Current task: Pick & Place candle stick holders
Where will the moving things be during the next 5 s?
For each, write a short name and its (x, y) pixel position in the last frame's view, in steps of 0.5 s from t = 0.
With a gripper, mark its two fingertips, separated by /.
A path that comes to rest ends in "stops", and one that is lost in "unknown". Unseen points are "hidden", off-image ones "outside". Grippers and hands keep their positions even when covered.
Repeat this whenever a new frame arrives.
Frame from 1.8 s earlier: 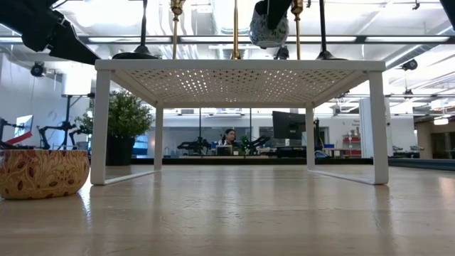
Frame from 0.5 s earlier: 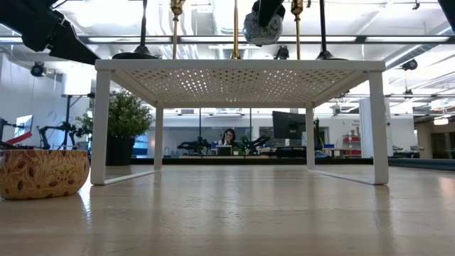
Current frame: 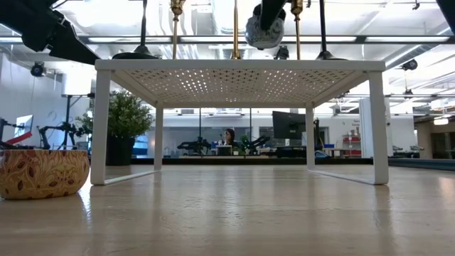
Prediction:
blue and white patterned ceramic holder: (264, 31) (267, 39) (271, 41) (276, 44) (275, 46) (274, 47) (274, 48) (274, 54) (274, 60) (273, 63) (273, 67)
robot's right gripper: (262, 29)/(260, 47) (267, 40)/(263, 57) (271, 41)/(266, 58) (279, 42)/(271, 59) (276, 45)/(268, 61) (277, 44)/(269, 62) (277, 45)/(270, 64) (280, 54)/(272, 72) (276, 59)/(269, 77) (275, 63)/(268, 81) (274, 60)/(267, 81)

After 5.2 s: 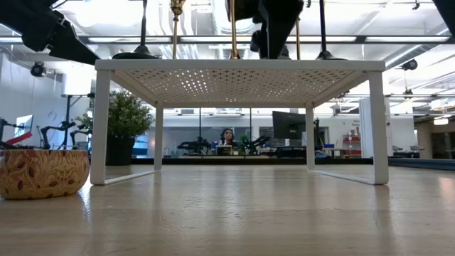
robot's right gripper: (271, 57)/(265, 76) (267, 41)/(261, 58) (261, 22)/(256, 38) (260, 3)/(256, 15) outside outside outside (397, 7)/(397, 7) (377, 74)/(377, 74) (353, 88)/(353, 88) (356, 90)/(356, 90)

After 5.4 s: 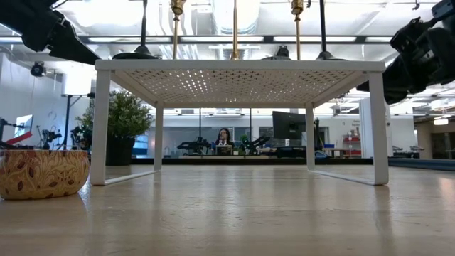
robot's left gripper: (103, 61)/(104, 62) (103, 61)/(104, 62) (103, 61)/(104, 62) (104, 60)/(104, 61) (100, 16)/(95, 13) (58, 13)/(46, 4) outside outside (15, 55)/outside (57, 47)/outside (71, 36)/outside

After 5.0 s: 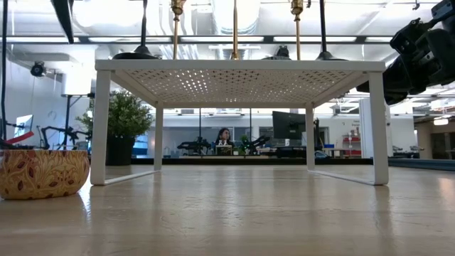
orange floral ceramic holder: (41, 174) (41, 174) (41, 174) (41, 174) (41, 174) (41, 174) (41, 174) (39, 174) (36, 169) (34, 147) (26, 121)
robot's left gripper: (72, 37)/outside (102, 46)/(34, 70) (102, 59)/outside (85, 84)/outside (87, 127)/outside (97, 142)/outside (87, 174)/outside (89, 176)/outside (97, 173)/outside (89, 159)/outside (71, 126)/outside

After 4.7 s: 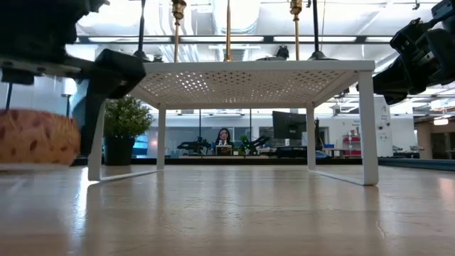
orange floral ceramic holder: (33, 139) (23, 112) hidden hidden hidden hidden hidden hidden hidden hidden (188, 6)
robot's left gripper: (84, 147)/outside (65, 126)/outside outside outside outside outside outside outside (194, 1)/outside (201, 7)/outside (202, 16)/outside

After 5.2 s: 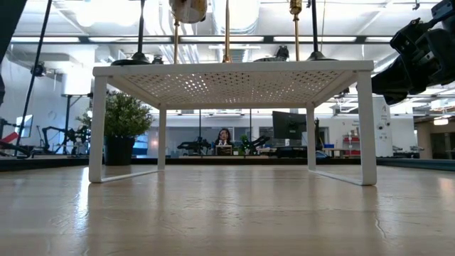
orange floral ceramic holder: (188, 6) (196, 9) (201, 10) (203, 15) (203, 21) (202, 26) (200, 27) (205, 28) (206, 35) (202, 45) (197, 51)
robot's left gripper: (200, 22)/(183, 6) (207, 24)/(191, 9) (211, 22)/(196, 7) (214, 34)/(201, 19) (213, 35)/(200, 21) (211, 47)/(197, 34) (208, 44)/(195, 32) (215, 43)/(206, 31) (214, 47)/(205, 35) (209, 63)/(198, 52) (206, 67)/(195, 55)

